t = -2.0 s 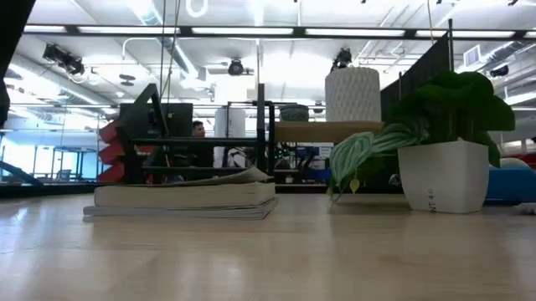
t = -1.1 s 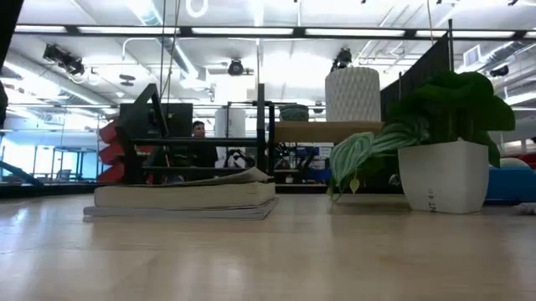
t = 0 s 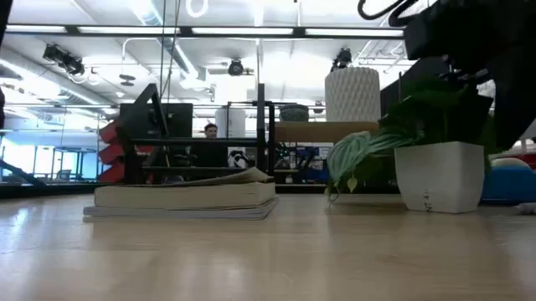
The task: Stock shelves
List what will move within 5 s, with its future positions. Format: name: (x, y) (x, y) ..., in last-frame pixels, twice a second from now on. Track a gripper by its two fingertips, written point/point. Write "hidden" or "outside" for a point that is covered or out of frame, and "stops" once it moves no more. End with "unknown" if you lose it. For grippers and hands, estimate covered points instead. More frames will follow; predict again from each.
leafy plant in white pot: (426, 146) (432, 146) (427, 88) (420, 16) (409, 22) (428, 67) (422, 86) (422, 95) stops
right gripper: (456, 134)/(502, 150) (468, 156)/(488, 166) outside outside (408, 10)/(405, 16) (430, 59)/(426, 65) (424, 82)/(421, 88) (426, 93)/(424, 99) (422, 82)/(427, 92) (411, 32)/(427, 22) outside

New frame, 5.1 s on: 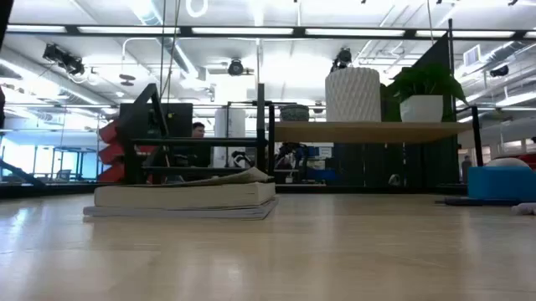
light gray pen: (528, 209) (528, 209) (532, 209) hidden hidden hidden hidden hidden (337, 63) hidden hidden
right gripper: outside (446, 66)/(513, 91) (511, 187)/(531, 187) outside outside outside outside outside (333, 54)/(338, 59) outside outside

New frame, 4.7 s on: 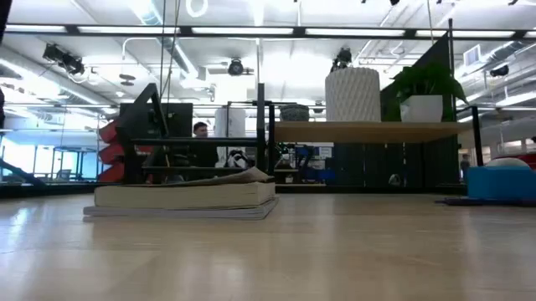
purple pen: (487, 201) (487, 201) (487, 197) (487, 192) (487, 187) (448, 182) (450, 208) (448, 191) (443, 147) (438, 103) hidden
right gripper: outside outside outside outside (443, 177)/(452, 181) (411, 103)/(423, 111) (388, 127)/(414, 137) (395, 170)/(425, 173) (404, 138)/(424, 142) (413, 106)/(423, 110) outside

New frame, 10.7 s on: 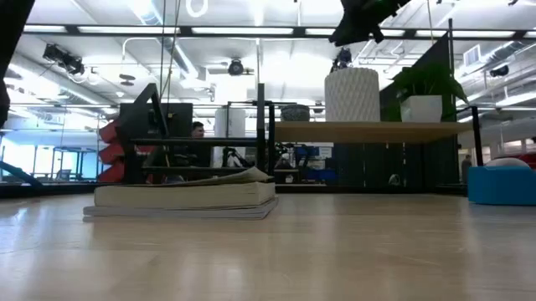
blue tape dispenser: (506, 183) (506, 183) (506, 183) (506, 183) (506, 183) (506, 183) (506, 183) (508, 183) (475, 182) (388, 177) (344, 179)
left gripper: outside outside (205, 28)/(221, 12) (200, 31)/(216, 14) (192, 36)/(207, 17) (183, 41)/(199, 20) (183, 41)/(197, 20) (187, 39)/(202, 17) (192, 37)/(208, 14) (192, 37)/(208, 14) (182, 24)/(203, 12)
right gripper: (329, 39)/(337, 46) outside outside outside outside (486, 116)/(513, 99) (475, 143)/(507, 145) (500, 168)/(532, 178) (471, 177)/(501, 186) (368, 173)/(419, 172) (337, 147)/(396, 157)

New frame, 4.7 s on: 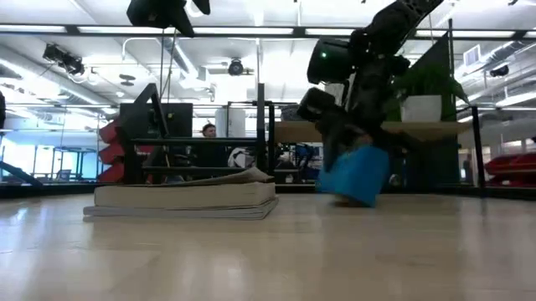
blue tape dispenser: (353, 175) (344, 179) (344, 179) (344, 179) (344, 178) (330, 174) (307, 166) (306, 173) (305, 179) (303, 181) (301, 181)
left gripper: (192, 37)/(208, 14) (172, 11)/(198, 9) outside outside outside outside outside outside outside outside outside
right gripper: (327, 171)/(386, 166) (354, 123)/(402, 143) (346, 170)/(410, 187) (325, 196)/(390, 205) (322, 197)/(372, 198) (312, 191)/(353, 190) (290, 179)/(322, 179) (304, 175)/(333, 174) (318, 172)/(343, 170) (307, 171)/(321, 171) (292, 171)/(297, 172)

